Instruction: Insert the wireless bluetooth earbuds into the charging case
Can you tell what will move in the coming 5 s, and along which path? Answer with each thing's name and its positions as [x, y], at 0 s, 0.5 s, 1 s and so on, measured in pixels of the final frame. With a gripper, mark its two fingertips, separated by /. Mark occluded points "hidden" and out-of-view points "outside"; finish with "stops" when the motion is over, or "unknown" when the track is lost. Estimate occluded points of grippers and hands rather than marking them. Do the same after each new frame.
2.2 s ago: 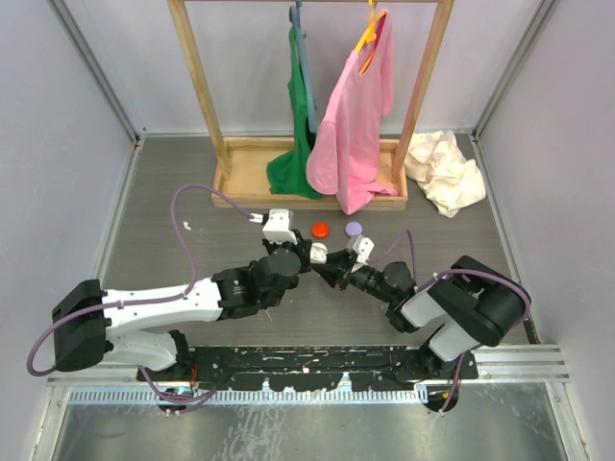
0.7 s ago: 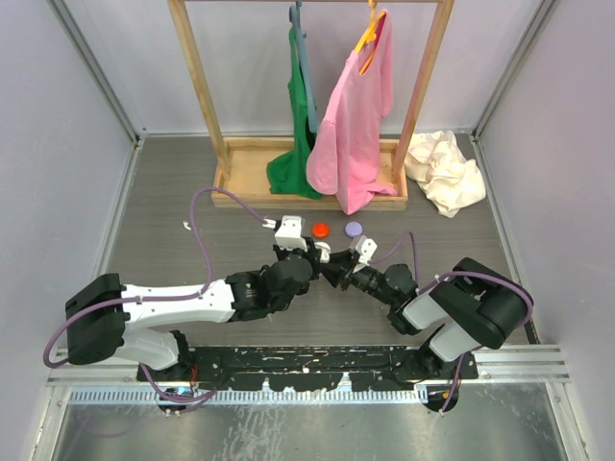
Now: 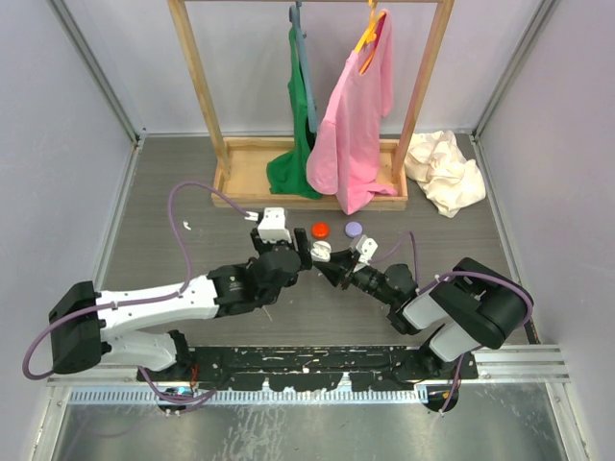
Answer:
white earbud: [186, 226] [186, 226] hidden hidden [188, 227] [194, 233] [214, 253] [237, 266] stops
robot's left gripper: [282, 240]/[308, 239] [224, 232]/[248, 224] [189, 232]/[206, 221] [183, 232]/[194, 223] [183, 225]/[189, 220] [190, 233]/[194, 230] [214, 251]/[218, 249] [236, 263]/[239, 263] [238, 268]/[243, 270] [246, 269]/[251, 271] [236, 260]/[244, 261]

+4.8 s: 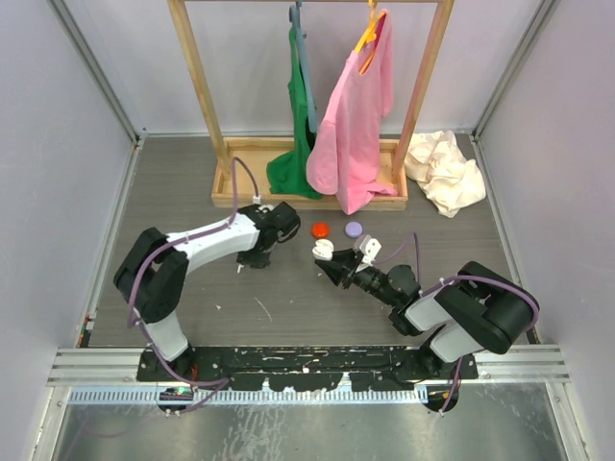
robot's left gripper: [243, 262]/[251, 264] [234, 261]/[243, 260] [238, 263]/[245, 262] [240, 263]/[245, 262] [238, 264]/[244, 264] [238, 265]/[244, 264] [240, 265]/[244, 265] [243, 258]/[247, 257] [261, 247]/[265, 246] [289, 243]/[293, 244] [316, 238]/[320, 240]

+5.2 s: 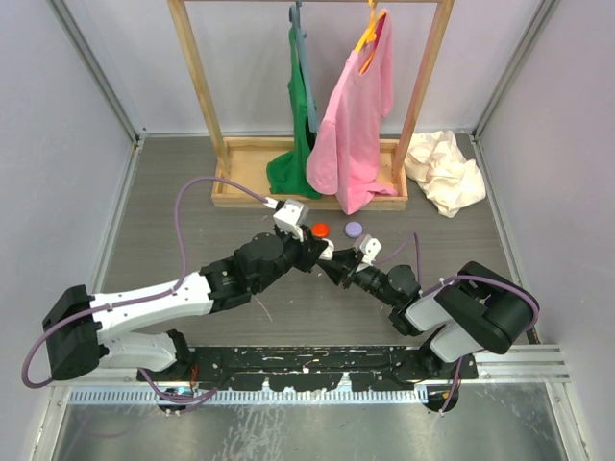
robot's left gripper: [322, 239]/[326, 241] [326, 241]/[329, 243] [325, 243]/[329, 245] [324, 245]/[327, 247] [324, 246]/[328, 249] [326, 248]/[329, 250] [323, 250]/[328, 252] [316, 250]/[328, 255] [315, 248]/[333, 255] [317, 246]/[333, 253] [323, 251]/[335, 257]

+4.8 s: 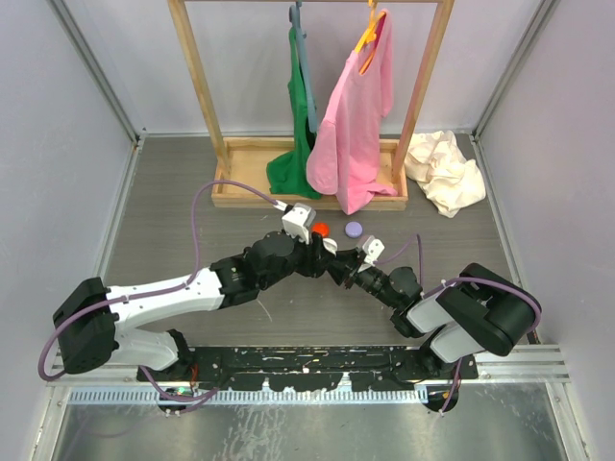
white charging case: [328, 248] [328, 248] [328, 248] [319, 256] [314, 263] [313, 266] [313, 267] [313, 263] [327, 245] [336, 243] [336, 242]
robot's left gripper: [321, 249]/[334, 255] [325, 253]/[337, 258] [319, 249]/[335, 256] [293, 239]/[314, 243] [304, 250]/[321, 252] [313, 258]/[325, 259] [312, 258]/[320, 260] [285, 250]/[302, 255] [218, 239]/[250, 244] [188, 243]/[225, 247] [176, 245]/[214, 246]
robot's right gripper: [319, 258]/[324, 252] [319, 258]/[324, 251] [319, 258]/[324, 252] [312, 267]/[316, 259] [308, 274]/[311, 266] [307, 274]/[310, 266] [307, 275]/[310, 267] [306, 272]/[309, 265] [318, 249]/[323, 244] [334, 256]/[340, 254] [330, 253]/[335, 254]

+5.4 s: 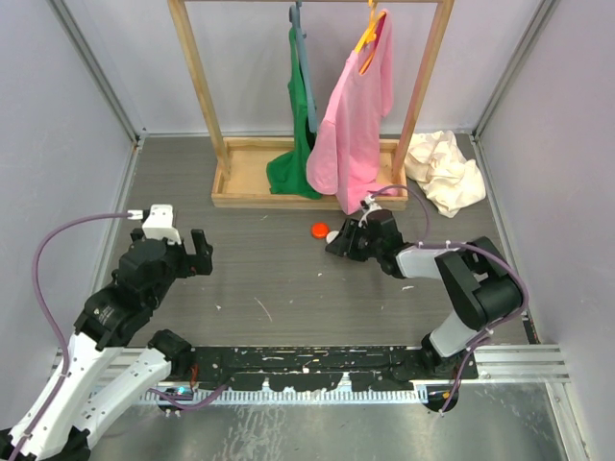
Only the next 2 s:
robot's left gripper: [173, 245]/[211, 245] [162, 247]/[201, 246] [154, 255]/[191, 252] [149, 266]/[184, 262] [155, 271]/[190, 266]
robot's right gripper: [328, 248]/[340, 251] [346, 247]/[366, 251] [384, 234]/[416, 237] [428, 235]/[465, 238] [427, 240]/[464, 243]

